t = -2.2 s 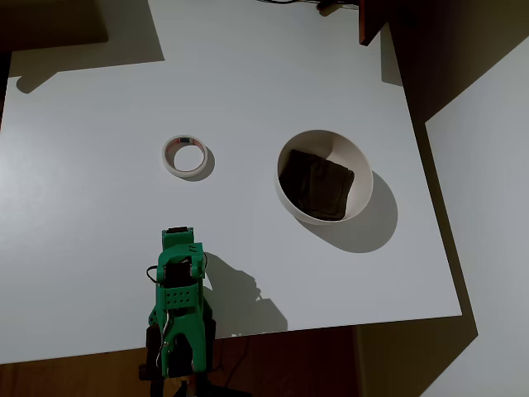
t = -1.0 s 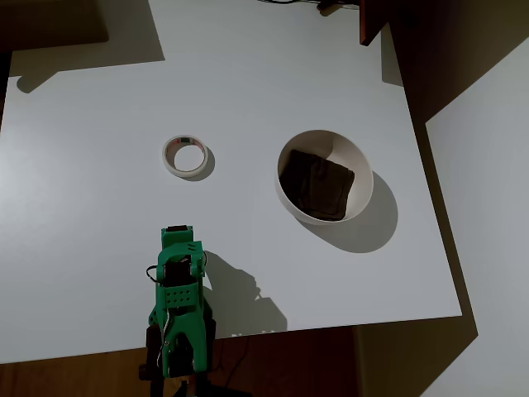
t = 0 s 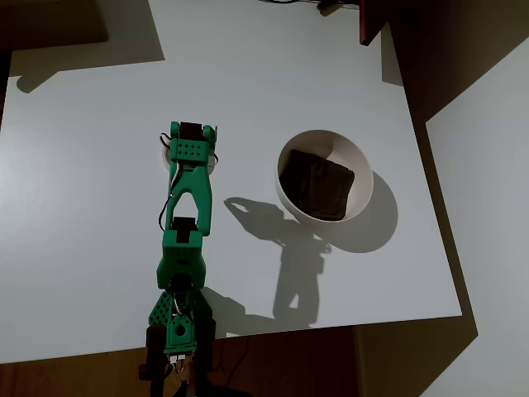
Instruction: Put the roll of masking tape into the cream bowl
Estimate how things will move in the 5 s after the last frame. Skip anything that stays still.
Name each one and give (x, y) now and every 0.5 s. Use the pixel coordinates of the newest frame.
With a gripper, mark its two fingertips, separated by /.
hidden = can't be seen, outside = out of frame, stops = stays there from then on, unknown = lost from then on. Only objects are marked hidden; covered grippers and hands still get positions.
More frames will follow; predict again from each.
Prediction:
roll of masking tape: (184, 156) (184, 156) (184, 156) (184, 156) (184, 156) (182, 155) (180, 154) (176, 144) (183, 115) (230, 121) (298, 153)
gripper: (191, 167)/(192, 167) (186, 166)/(188, 149) (192, 172)/(195, 158) (187, 172)/(190, 156) (186, 176)/(189, 162) (178, 179)/(181, 167) (176, 178)/(177, 175) (173, 167)/(173, 164) (171, 134)/(172, 130) (232, 136)/(234, 132) (318, 171)/(320, 168)

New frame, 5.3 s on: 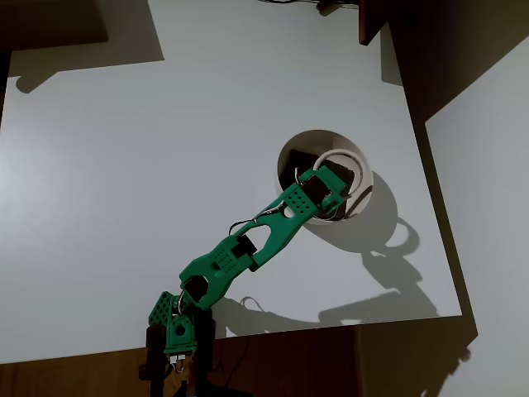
roll of masking tape: (339, 173) (337, 172) (335, 171) (327, 177) (318, 184) stops
gripper: (325, 191)/(327, 189) (311, 191)/(314, 188) (323, 190)/(325, 188) (313, 190)/(316, 186) (314, 189)/(315, 187) (295, 160)/(295, 160) (203, 144)/(203, 144) (171, 186)/(171, 186) (175, 201)/(175, 201) (178, 224)/(178, 224) (179, 234)/(179, 234)

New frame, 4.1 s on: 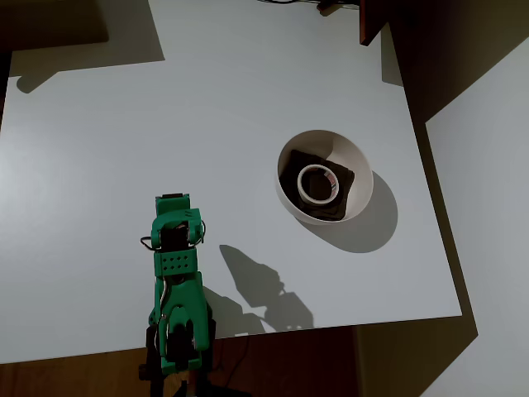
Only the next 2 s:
gripper: (176, 206)/(176, 205) (178, 229)/(178, 229) (179, 233)/(179, 233) stops

